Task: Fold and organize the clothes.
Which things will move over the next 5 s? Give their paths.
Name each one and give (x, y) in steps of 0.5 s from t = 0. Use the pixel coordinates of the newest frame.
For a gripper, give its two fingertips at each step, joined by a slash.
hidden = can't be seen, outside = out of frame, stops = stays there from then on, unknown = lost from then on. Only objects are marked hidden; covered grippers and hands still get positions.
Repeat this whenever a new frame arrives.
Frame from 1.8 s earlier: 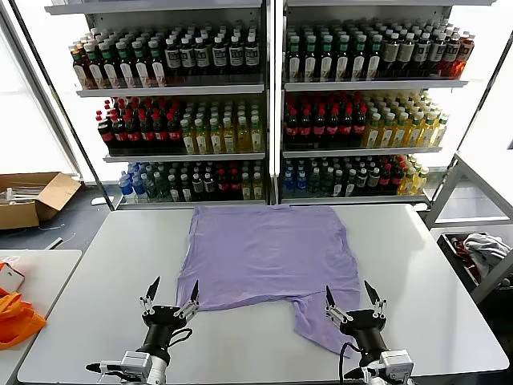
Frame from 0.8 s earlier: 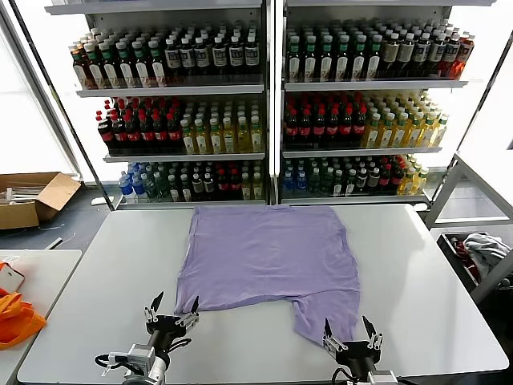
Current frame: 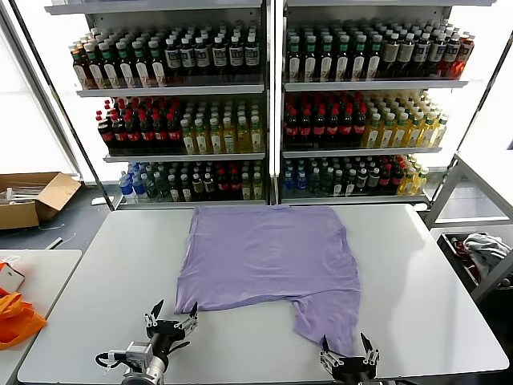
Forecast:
purple T-shirt: (274, 261) (274, 261) (274, 261) (273, 260) (272, 257) (271, 250) (270, 244) stops
robot's left gripper: (167, 302)/(198, 304) (179, 303)/(195, 304) (188, 302)/(190, 302) (190, 293)/(192, 293) (191, 279)/(192, 279) (188, 265)/(189, 265) (192, 253)/(193, 253) (194, 245)/(196, 245) (189, 241)/(199, 242) (180, 245)/(207, 246) (175, 256)/(205, 258)
robot's right gripper: (358, 342)/(323, 344) (352, 344)/(332, 345) (345, 342)/(342, 342) (346, 321)/(344, 322) (350, 303)/(347, 303) (352, 271)/(350, 271) (347, 247)/(345, 247) (341, 234)/(339, 234) (340, 229)/(329, 229) (359, 232)/(330, 228) (375, 257)/(344, 253)

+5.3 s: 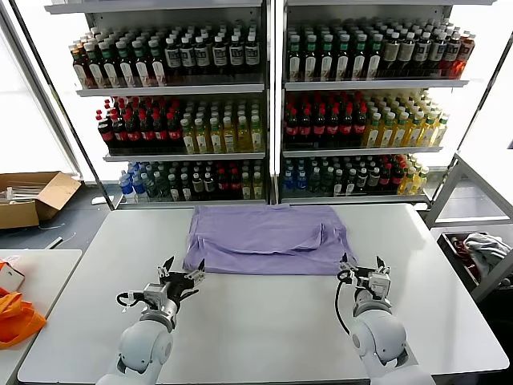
purple T-shirt: (269, 241) (269, 241) (269, 241) (270, 243) (271, 249) (274, 265) (277, 295) (277, 298) stops
robot's left gripper: (176, 256)/(205, 258) (177, 257)/(205, 259) (187, 263)/(203, 265) (192, 268)/(194, 268) (187, 271)/(189, 272) (181, 293)/(183, 294) (185, 334)/(188, 334) (171, 324)/(192, 327) (153, 267)/(189, 275) (181, 241)/(210, 252) (185, 242)/(211, 251)
robot's right gripper: (377, 263)/(346, 258) (372, 267)/(342, 264) (361, 274)/(342, 272) (353, 278)/(350, 278) (354, 279)/(352, 279) (361, 305)/(359, 304) (374, 342)/(367, 342) (397, 338)/(365, 334) (410, 281)/(371, 276) (358, 229)/(328, 236) (351, 217)/(324, 223)

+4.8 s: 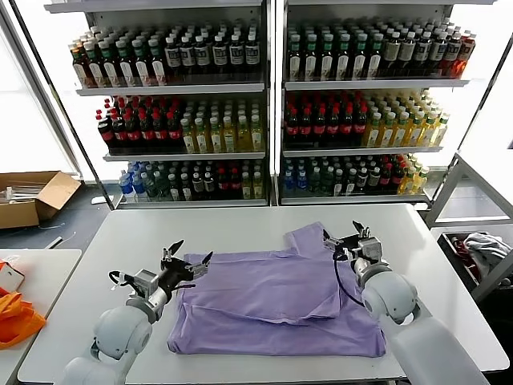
purple T-shirt: (277, 300) (277, 300) (277, 300) (277, 300) (277, 301) (276, 301) (275, 299) (273, 299) (271, 309) (272, 318) (273, 321)
robot's left gripper: (185, 241)/(212, 251) (181, 243)/(206, 252) (177, 250)/(202, 257) (177, 256)/(201, 262) (190, 263)/(199, 266) (194, 262)/(195, 262) (194, 252)/(196, 253) (192, 254)/(194, 255) (195, 281)/(196, 281) (193, 294)/(194, 295) (187, 289)/(200, 294)
robot's right gripper: (352, 221)/(324, 228) (344, 215)/(318, 220) (334, 225)/(309, 229) (331, 234)/(306, 237) (323, 240)/(311, 242) (318, 239)/(316, 239) (319, 220)/(317, 220) (324, 229)/(322, 229) (341, 266)/(339, 266) (347, 295)/(344, 295) (350, 305)/(345, 305)

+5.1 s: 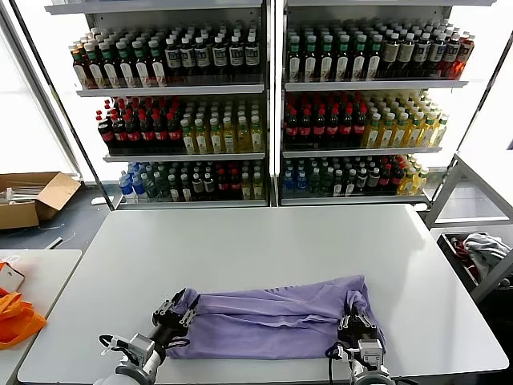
purple T-shirt: (273, 322) (273, 322) (273, 322) (272, 321) (268, 320) (189, 304) (144, 296) (160, 298) (175, 300) (181, 300) (183, 300)
robot's left gripper: (184, 286)/(201, 293) (164, 281)/(197, 287) (169, 301)/(200, 301) (180, 308)/(196, 308) (181, 298)/(183, 298) (93, 262)/(95, 262) (60, 247)/(63, 247) (161, 266)/(163, 266) (205, 270)/(207, 270) (220, 280)/(232, 282) (227, 275)/(253, 273)
robot's right gripper: (353, 303)/(344, 303) (378, 280)/(347, 280) (381, 273)/(343, 273) (378, 270)/(341, 270) (381, 267)/(344, 267) (379, 261)/(342, 260) (384, 262)/(346, 260) (382, 270)/(343, 269) (385, 283)/(345, 282) (385, 288)/(346, 287) (382, 288)/(343, 287)

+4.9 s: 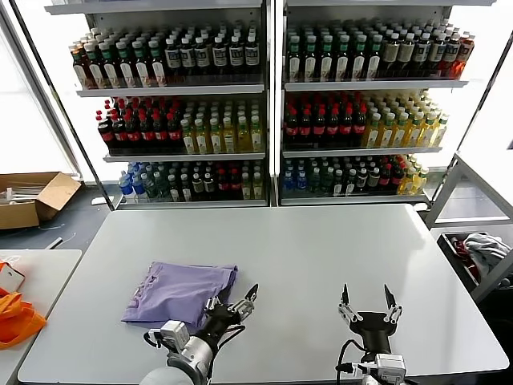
purple T-shirt: (183, 300) (183, 300) (183, 300) (183, 300) (183, 300) (184, 300) (139, 289) (79, 269) (135, 263) (224, 265) (236, 267)
robot's left gripper: (232, 282)/(257, 281) (163, 261)/(194, 259) (133, 268)/(165, 270) (130, 279)/(160, 280) (141, 287)/(164, 286) (155, 287)/(161, 287) (110, 271)/(113, 271) (52, 239)/(56, 239) (159, 247)/(161, 247) (260, 251)/(262, 251) (280, 238)/(295, 241)
robot's right gripper: (383, 288)/(345, 287) (372, 284)/(334, 285) (365, 284)/(328, 286) (364, 287)/(327, 288) (360, 286)/(323, 288) (361, 282)/(325, 283) (359, 277)/(323, 277) (358, 275)/(322, 275) (373, 284)/(336, 283) (385, 296)/(348, 293) (374, 294)/(338, 292)

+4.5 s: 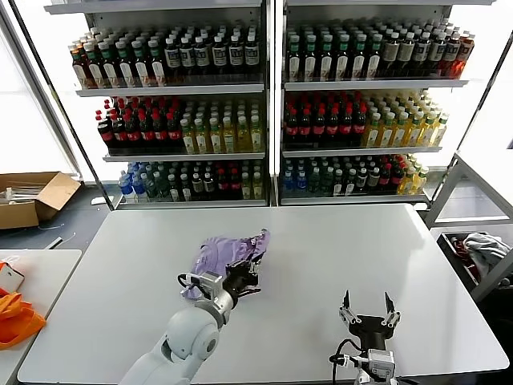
purple T-shirt: (224, 265) (236, 267) (248, 269) (255, 269) (258, 269) (276, 267) (286, 266) (288, 265) (290, 266) (292, 268) (294, 270)
robot's left gripper: (260, 251)/(262, 251) (280, 238)/(295, 241) (240, 234)/(268, 235) (196, 243)/(226, 243) (176, 256)/(207, 254) (168, 259)/(200, 256) (170, 263)/(201, 260) (174, 265)/(205, 262) (177, 271)/(208, 268) (179, 274)/(210, 272) (180, 275)/(212, 273)
robot's right gripper: (385, 296)/(348, 293) (374, 294)/(338, 292) (342, 286)/(311, 280) (308, 282)/(290, 276) (296, 282)/(293, 281) (314, 268)/(311, 268) (334, 266)/(324, 267) (347, 277)/(319, 279) (334, 283)/(320, 283) (331, 292)/(329, 292) (345, 296)/(328, 296)

